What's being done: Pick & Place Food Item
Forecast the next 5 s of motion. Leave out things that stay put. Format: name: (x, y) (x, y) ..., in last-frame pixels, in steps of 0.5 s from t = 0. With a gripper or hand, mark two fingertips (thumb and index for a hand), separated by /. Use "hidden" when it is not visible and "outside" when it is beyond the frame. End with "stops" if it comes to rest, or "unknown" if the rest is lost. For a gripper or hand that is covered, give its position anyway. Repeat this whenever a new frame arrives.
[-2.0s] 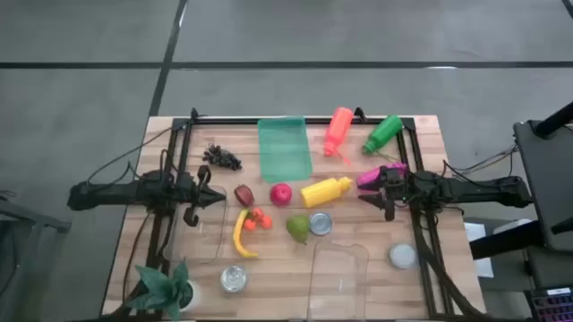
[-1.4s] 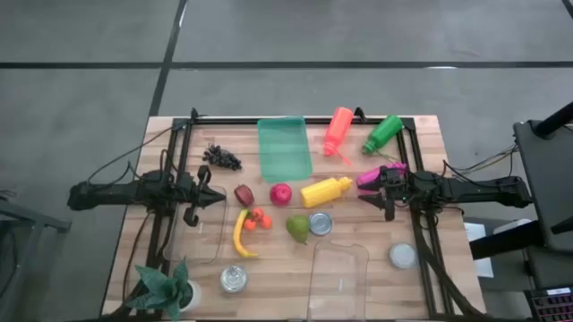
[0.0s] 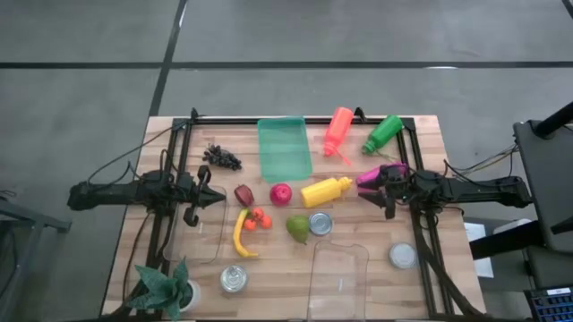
robot's right gripper: (358, 194)/(357, 186) (376, 150)/(378, 144) (381, 130)/(388, 123) (370, 153)/(375, 142) (361, 169)/(363, 157) (352, 180)/(351, 169) (349, 185)/(347, 174) (349, 187)/(347, 175) (350, 190)/(347, 172) (345, 190)/(342, 173) (345, 192)/(341, 176)

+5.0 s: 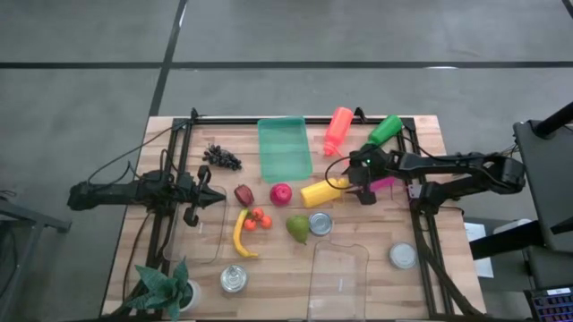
yellow squeeze bottle: (325, 191) (325, 191) (324, 190) (323, 187) (325, 177) (331, 169) (336, 172) (333, 172) (327, 172) (328, 165) (330, 161)
robot's right gripper: (345, 192)/(341, 176) (344, 192)/(341, 178) (343, 191)/(340, 178) (343, 186)/(341, 175) (347, 179)/(345, 168) (354, 171)/(354, 160) (354, 172)/(359, 162) (351, 178)/(357, 170) (340, 180)/(349, 175) (333, 170)/(345, 173) (331, 166)/(344, 171)

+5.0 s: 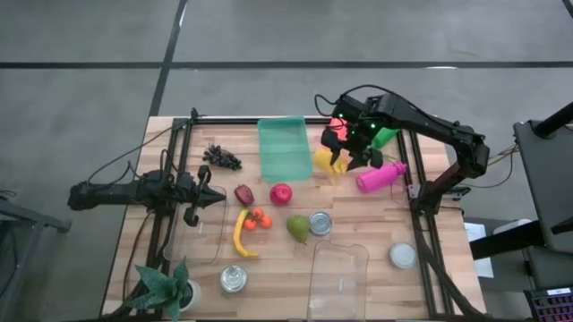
yellow squeeze bottle: (330, 161) (331, 164) (334, 165) (334, 167) (329, 173) (327, 180) (328, 184) (330, 183) (330, 177) (320, 157) (308, 148)
robot's right gripper: (331, 166)/(344, 171) (333, 168)/(346, 173) (336, 164)/(346, 173) (328, 164)/(340, 173) (326, 168)/(337, 176) (327, 172)/(338, 181) (327, 173)/(338, 181) (328, 171)/(339, 179) (329, 167)/(339, 176) (318, 144)/(327, 155) (304, 132)/(312, 143)

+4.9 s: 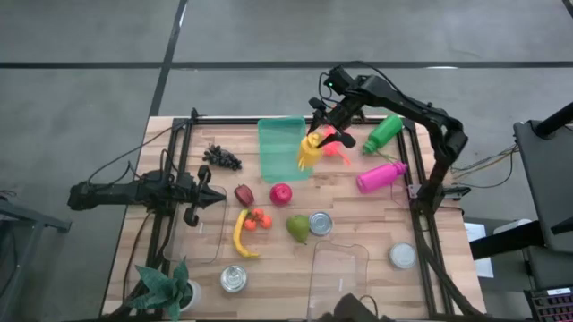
yellow squeeze bottle: (310, 150) (301, 136) (292, 123) stops
human hand: outside outside (310, 315)/(289, 292) (308, 312)/(288, 289) (306, 312)/(286, 287) (305, 312)/(286, 287) (304, 313)/(284, 284) (304, 313)/(284, 282) (292, 296)/(276, 282) outside outside
robot's right gripper: (308, 137)/(316, 147) (292, 116)/(298, 127) (289, 108)/(294, 118) (290, 112)/(294, 122) (289, 113)/(294, 123) (290, 114)/(294, 124) (289, 114)/(296, 127) (289, 112)/(296, 127) (283, 103)/(291, 119) (287, 86)/(298, 105) (310, 112)/(320, 117)

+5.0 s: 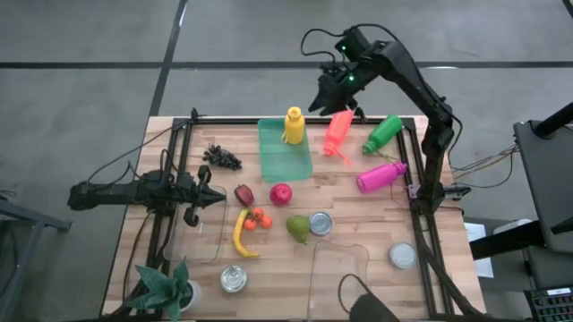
robot's right gripper: (310, 112)/(320, 117) (314, 132)/(323, 125) (306, 142)/(317, 133) (322, 142)/(334, 127) (316, 135)/(334, 130) (322, 140)/(341, 142) (321, 140)/(338, 146) (324, 140)/(340, 147) (322, 141)/(338, 148) (324, 142)/(341, 149) (321, 147)/(337, 154)

